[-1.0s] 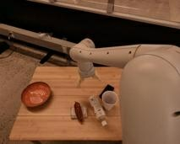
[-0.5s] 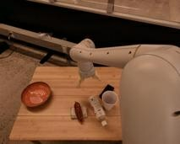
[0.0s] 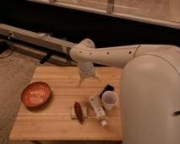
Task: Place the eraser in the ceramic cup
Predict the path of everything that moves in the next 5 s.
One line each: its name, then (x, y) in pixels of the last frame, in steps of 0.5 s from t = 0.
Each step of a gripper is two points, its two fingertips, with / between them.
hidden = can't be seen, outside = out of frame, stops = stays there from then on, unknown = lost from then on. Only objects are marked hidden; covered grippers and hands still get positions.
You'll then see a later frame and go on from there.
robot's right gripper: (80, 87)/(98, 82) (80, 87)/(98, 82) (80, 87)/(98, 82) (80, 86)/(98, 82) (82, 85)/(100, 81) (89, 84)/(105, 81) (96, 85)/(113, 85) (98, 87)/(114, 89) (99, 87)/(115, 90) (99, 88)/(115, 92) (102, 89)/(113, 92)

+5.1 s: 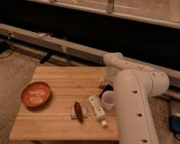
black eraser: (107, 92) (104, 92) (105, 90) (106, 81) (107, 75) (108, 75) (110, 83) (110, 88) (110, 90) (111, 91) (111, 96)
robot's right gripper: (103, 90)/(112, 92) (106, 89)/(108, 90) (108, 87)/(109, 88) (109, 78)/(110, 78) (109, 70)/(110, 70) (110, 68)/(111, 69) (112, 76)/(114, 77) (112, 82)/(114, 82) (111, 83)/(115, 84) (106, 82)/(121, 85) (104, 82)/(124, 85)

